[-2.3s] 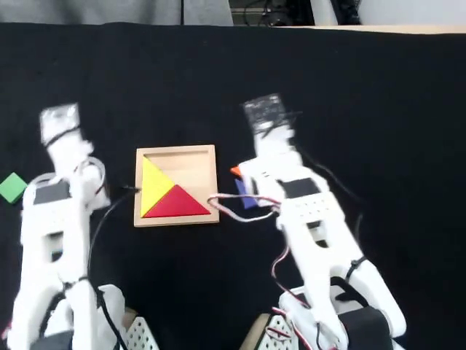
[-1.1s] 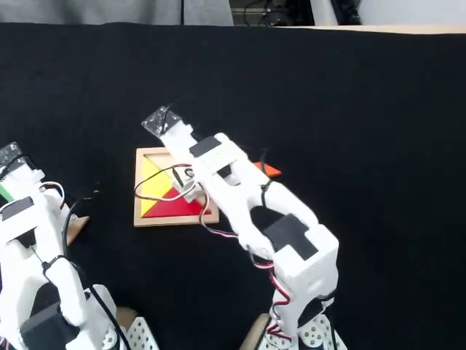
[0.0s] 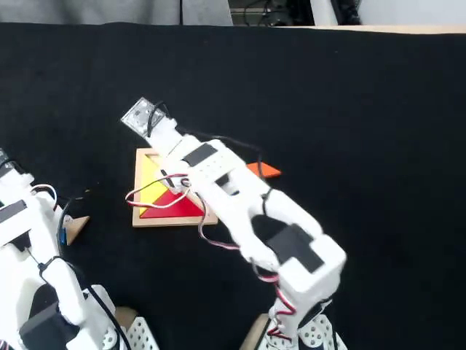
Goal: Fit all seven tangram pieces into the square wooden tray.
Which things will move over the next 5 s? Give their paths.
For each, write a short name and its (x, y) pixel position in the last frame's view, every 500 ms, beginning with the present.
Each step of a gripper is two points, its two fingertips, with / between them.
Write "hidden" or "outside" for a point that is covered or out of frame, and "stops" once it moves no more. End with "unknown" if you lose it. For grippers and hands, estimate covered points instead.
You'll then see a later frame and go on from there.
small blue triangle: (57, 238) (57, 238) (57, 238) (57, 238) (54, 237) (54, 237) (53, 237) (54, 236) (61, 230) (92, 203) (133, 179)
left gripper: (45, 230)/(64, 219) (44, 232)/(65, 219) (42, 233)/(66, 219) (40, 235)/(66, 227) (41, 236)/(64, 229) (43, 237)/(64, 230) (44, 237)/(64, 231) (46, 237)/(65, 231) (54, 231)/(72, 224) (83, 203)/(102, 197) (124, 180)/(141, 173)
right gripper: (179, 187)/(185, 182) (188, 182)/(194, 177) (205, 174)/(211, 169) (207, 178)/(213, 174) (207, 178)/(213, 174) (207, 178)/(213, 174) (207, 178)/(213, 174) (207, 178)/(213, 174) (210, 176)/(216, 172) (225, 167)/(232, 164) (237, 161)/(243, 158)

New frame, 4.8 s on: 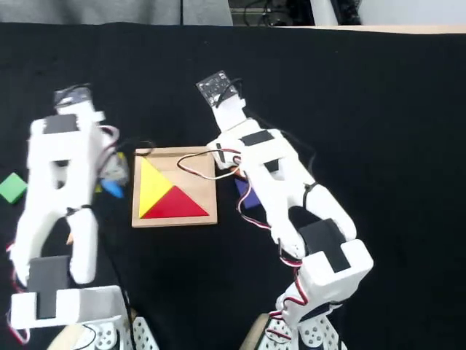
small blue triangle: (111, 187) (167, 167) (167, 166) (171, 170) (168, 168) (164, 166) (158, 162) (156, 161) stops
left gripper: (100, 187)/(121, 181) (159, 171)/(172, 160) (158, 171)/(170, 160) (157, 174)/(172, 157) (85, 200)/(98, 189) (29, 223)/(40, 216) (32, 227)/(45, 220) (33, 228)/(46, 221) (37, 233)/(50, 225) (40, 236)/(54, 229) (10, 213)/(26, 203)
right gripper: (234, 162)/(241, 159) (240, 159)/(247, 156) (246, 155)/(253, 152) (246, 155)/(253, 152) (213, 171)/(219, 167) (185, 182)/(190, 177) (176, 174)/(182, 169) (171, 174)/(177, 170) (173, 169)/(179, 165) (175, 165)/(181, 160) (180, 168)/(186, 163)

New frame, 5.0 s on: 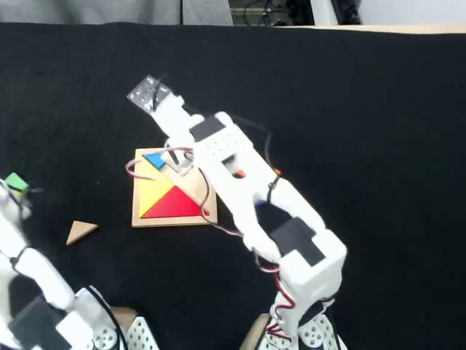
green square: (12, 188) (14, 188) (14, 187) (15, 187) (31, 183) (100, 169) (175, 169) (177, 168) (183, 169) stops
left gripper: (10, 213)/(26, 203) (3, 200)/(17, 186) (4, 197)/(29, 169) (7, 196)/(26, 176) (22, 192)/(42, 174) (90, 179)/(110, 156) (166, 178)/(185, 157) (157, 176)/(177, 154) (105, 169)/(129, 143) (37, 189)/(62, 163) (6, 212)/(29, 192)
right gripper: (180, 168)/(186, 163) (189, 187)/(195, 182) (189, 187)/(195, 182) (189, 187)/(195, 182) (203, 174)/(209, 169) (247, 149)/(254, 146) (256, 146)/(263, 143) (255, 147)/(262, 144) (249, 150)/(255, 147) (218, 169)/(224, 165) (198, 178)/(204, 174)

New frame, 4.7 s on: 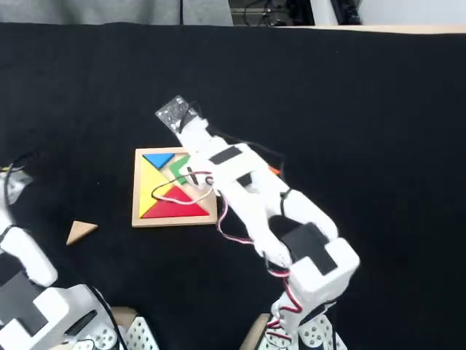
green square: (184, 169) (183, 168) (181, 169) (173, 171) stops
left gripper: (6, 204)/(31, 179) (6, 217)/(28, 200) (7, 219)/(31, 202) (12, 220)/(35, 204) (30, 227)/(52, 210) (28, 227)/(50, 209) (35, 229)/(58, 211) (80, 213)/(118, 199) (67, 219)/(96, 187) stops
right gripper: (199, 181)/(205, 176) (197, 176)/(203, 172) (197, 175)/(203, 170) (188, 178)/(194, 174) (183, 179)/(189, 174) (187, 182)/(193, 177) (197, 176)/(202, 172) (293, 201)/(304, 192) (261, 213)/(275, 200) (250, 210)/(267, 195) (248, 213)/(266, 195)

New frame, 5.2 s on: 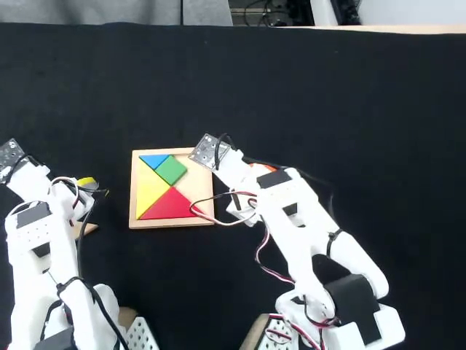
right gripper: (249, 216)/(268, 197) (249, 214)/(268, 194) (250, 214)/(269, 192) (254, 213)/(272, 190) (256, 208)/(272, 184) (263, 201)/(279, 178) (263, 202)/(278, 178) (260, 204)/(276, 179) (259, 204)/(274, 179) (258, 202)/(271, 177) (258, 202)/(269, 177)

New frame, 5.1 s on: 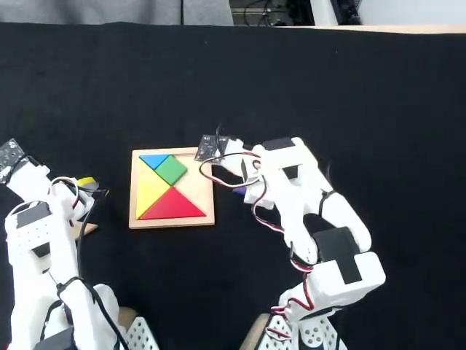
purple triangle: (253, 190) (252, 190) (252, 190) (198, 166) (193, 163) stops
right gripper: (258, 202)/(268, 177) (257, 200)/(264, 179) (257, 199)/(262, 179) (199, 176)/(208, 159) (191, 171)/(202, 155) (191, 171)/(202, 155) (191, 173)/(204, 154) (198, 175)/(212, 154) (204, 175)/(217, 154) (209, 174)/(223, 154) (215, 174)/(228, 154)

